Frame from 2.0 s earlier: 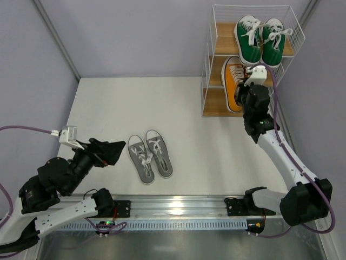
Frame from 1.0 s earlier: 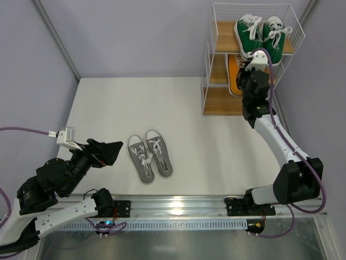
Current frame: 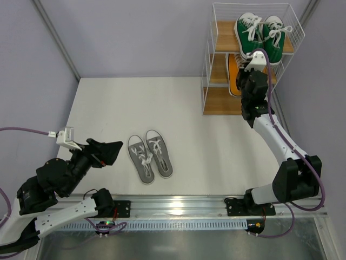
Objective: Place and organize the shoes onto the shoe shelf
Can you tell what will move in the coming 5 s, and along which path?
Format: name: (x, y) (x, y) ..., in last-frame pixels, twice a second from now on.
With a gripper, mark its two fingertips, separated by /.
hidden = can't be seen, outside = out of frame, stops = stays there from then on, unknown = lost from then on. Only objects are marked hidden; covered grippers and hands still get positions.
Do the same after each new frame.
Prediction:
robot's left gripper: (106, 143)/(121, 142) (106, 143)/(121, 142) (106, 143)/(121, 142) (108, 142)/(122, 141) (110, 143)/(124, 142) (109, 143)/(123, 142) (105, 145)/(119, 143) (104, 145)/(118, 144) (104, 145)/(118, 144) (102, 146)/(116, 145) (100, 146)/(114, 145)
robot's right gripper: (247, 69)/(248, 69) (243, 65)/(254, 65) (251, 64)/(264, 65) (264, 87)/(265, 87) (237, 110)/(237, 110) (233, 108)/(234, 109) (233, 96)/(233, 96) (243, 108)/(243, 108) (247, 111)/(247, 111) (248, 101)/(248, 101) (249, 99)/(249, 100)

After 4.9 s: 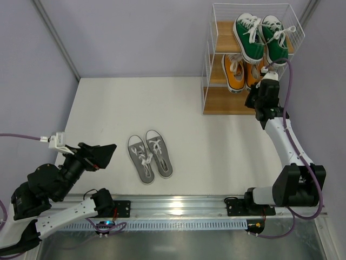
grey sneaker: (141, 159) (141, 159) (141, 159) (141, 159) (141, 159) (165, 159) (196, 152) (203, 150) (204, 148) (218, 140) (227, 131)
grey sneaker: (159, 153) (159, 153) (159, 153) (159, 153) (158, 153) (178, 152) (212, 150) (221, 149) (221, 148) (235, 141) (244, 132)
robot's left gripper: (100, 146)/(115, 144) (101, 147)/(115, 145) (104, 148)/(117, 147) (101, 150)/(113, 149) (96, 152)/(108, 150) (95, 152)/(107, 150) (101, 151)/(114, 150) (105, 150)/(119, 149) (102, 150)/(115, 150) (105, 151)/(119, 150) (114, 148)/(129, 148)
robot's right gripper: (249, 98)/(249, 98) (223, 129)/(223, 129) (166, 164)/(173, 160) (145, 166)/(162, 158) (148, 166)/(156, 162) (176, 159)/(176, 159) (215, 157)/(215, 157) (210, 154)/(220, 155) (213, 151)/(214, 151) (230, 145)/(230, 146) (236, 135)/(237, 135)

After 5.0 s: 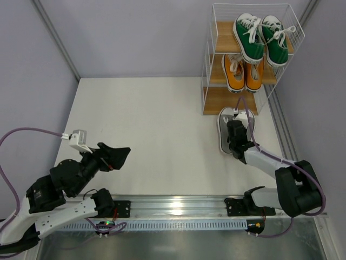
orange sneaker: (233, 70) (232, 68) (232, 62) stops
grey sneaker: (227, 131) (225, 112) (222, 106) stops
grey sneaker: (244, 132) (241, 112) (239, 107) (238, 109) (238, 109) (238, 109) (238, 107) (239, 105) stops
robot's left gripper: (114, 148)/(129, 148) (116, 147)/(133, 146) (118, 145)/(135, 143) (117, 145)/(134, 144) (118, 145)/(134, 144) (115, 146)/(131, 145) (115, 147)/(130, 146) stops
robot's right gripper: (236, 134)/(236, 134) (234, 115)/(234, 115) (229, 107)/(234, 107) (229, 108)/(240, 110) (240, 121)/(240, 121) (238, 140)/(238, 140) (237, 132)/(237, 132) (238, 126)/(238, 127) (236, 134)/(236, 134) (234, 136)/(234, 136) (238, 129)/(238, 129)

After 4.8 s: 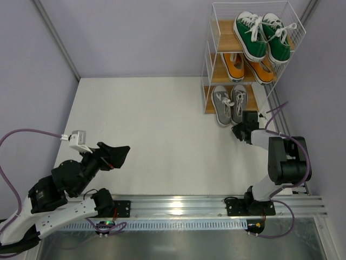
robot's left gripper: (113, 148)/(128, 146) (113, 148)/(128, 147) (112, 148)/(127, 147) (111, 148)/(126, 147) (111, 148)/(126, 147) (110, 148)/(125, 147) (134, 146)/(151, 147) (165, 139)/(183, 143) (172, 139)/(190, 144) (163, 135)/(180, 140) (150, 137)/(167, 141)
robot's right gripper: (234, 131)/(234, 131) (241, 126)/(241, 126) (244, 122)/(244, 122) (235, 136)/(235, 136) (226, 127)/(226, 127) (227, 122)/(228, 122) (233, 132)/(233, 132) (245, 128)/(245, 129) (255, 123)/(255, 123) (276, 94)/(276, 94) (279, 81)/(279, 81)

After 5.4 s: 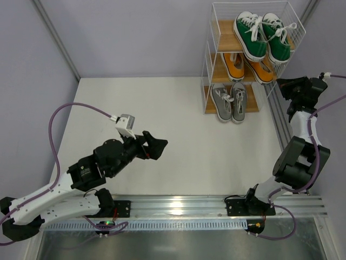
robot's left gripper: (148, 137)/(166, 140) (148, 137)/(165, 140) (147, 137)/(164, 140) (146, 138)/(163, 140) (146, 138)/(163, 141) (148, 139)/(165, 141) (147, 139)/(164, 141) (144, 140)/(161, 143) stops
robot's right gripper: (278, 80)/(278, 81) (277, 79)/(277, 80) (274, 79)/(274, 79) (260, 81)/(260, 82) (259, 80)/(260, 80) (258, 80)/(258, 80) (281, 79)/(281, 79) (296, 61)/(296, 61) (287, 54)/(287, 54) (277, 52)/(277, 52) (284, 64)/(284, 64)

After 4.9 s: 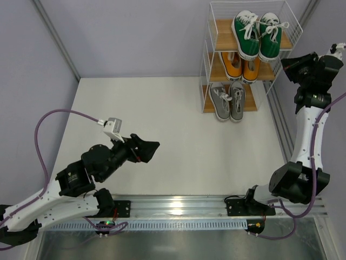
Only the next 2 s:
robot's right gripper: (282, 61)/(282, 61) (239, 94)/(253, 101) (233, 124)/(250, 124) (231, 127)/(247, 126) unknown

